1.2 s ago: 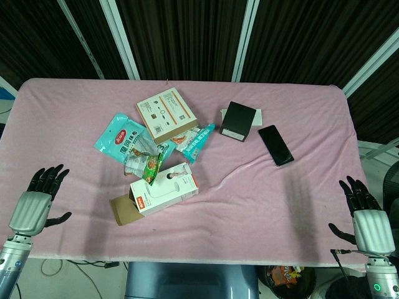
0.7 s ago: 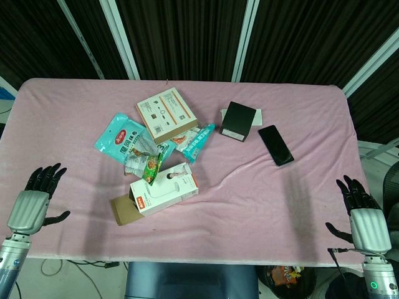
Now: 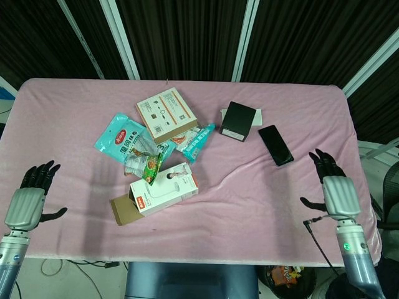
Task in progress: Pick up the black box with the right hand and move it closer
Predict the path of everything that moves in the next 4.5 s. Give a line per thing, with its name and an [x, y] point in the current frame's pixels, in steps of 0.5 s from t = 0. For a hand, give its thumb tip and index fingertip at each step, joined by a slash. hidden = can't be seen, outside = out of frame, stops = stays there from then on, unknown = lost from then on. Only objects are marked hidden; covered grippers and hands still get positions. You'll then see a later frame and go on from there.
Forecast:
black box: [238, 121] [238, 121] [238, 121] [237, 121] [237, 121] [236, 123] [233, 119] [232, 123] [249, 165] [266, 186]
left hand: [67, 209]/[60, 165] [66, 206]/[58, 162] [65, 205]/[56, 162] [65, 205]/[56, 162] [65, 205]/[56, 162] [65, 205]/[56, 162] [67, 206]/[59, 163] [69, 208]/[62, 164] [72, 211]/[68, 167] [73, 212]/[70, 168]
right hand: [300, 199]/[309, 153] [262, 159]/[267, 115] [246, 141]/[248, 101] [235, 137]/[234, 99] [231, 137]/[227, 99] [232, 139]/[227, 101] [231, 135]/[226, 97] [232, 142]/[230, 100] [248, 187]/[252, 141] [266, 209]/[272, 161]

